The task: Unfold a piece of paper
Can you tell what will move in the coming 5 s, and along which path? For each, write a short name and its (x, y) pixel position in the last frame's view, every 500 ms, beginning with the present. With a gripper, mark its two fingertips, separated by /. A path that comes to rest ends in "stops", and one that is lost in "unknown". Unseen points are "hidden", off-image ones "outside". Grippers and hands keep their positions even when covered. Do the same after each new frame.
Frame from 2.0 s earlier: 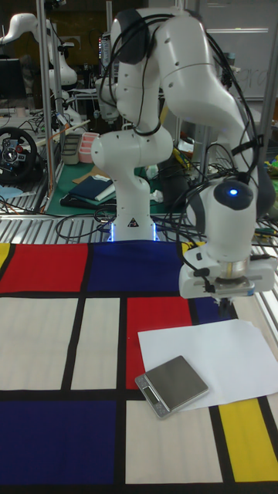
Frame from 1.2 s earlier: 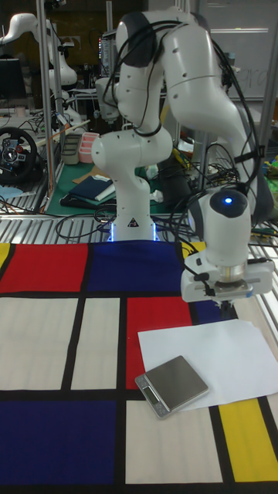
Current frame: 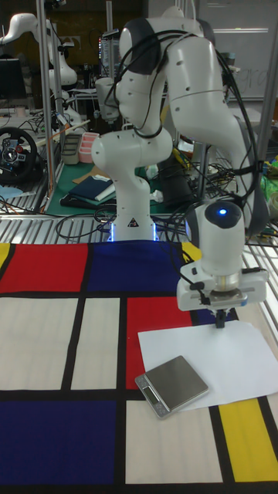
robot gripper: (218, 327)/(222, 327) (212, 331)/(216, 331) (208, 333)/(212, 333) (205, 331)/(209, 331) (215, 325)/(220, 325) (227, 319)/(231, 319) (233, 319)/(237, 320) (235, 320)/(239, 320) (235, 323)/(239, 323) (232, 327)/(237, 328) (231, 326)/(236, 326)

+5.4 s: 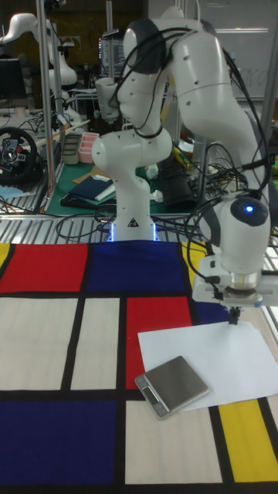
robot gripper: (231, 323)/(235, 324) (230, 319)/(235, 319) (230, 319)/(234, 320) (228, 318)/(233, 318) (226, 315)/(231, 316) (221, 311)/(225, 311) (209, 301)/(214, 301) (198, 292)/(203, 292) (187, 290)/(192, 290) (174, 288)/(178, 288) (163, 287)/(168, 287)

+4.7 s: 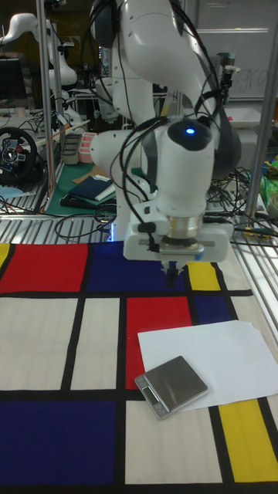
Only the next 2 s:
robot gripper: (168, 287)/(173, 287) (160, 286)/(165, 286) (152, 286)/(157, 286) (152, 270)/(157, 270) (151, 258)/(156, 258)

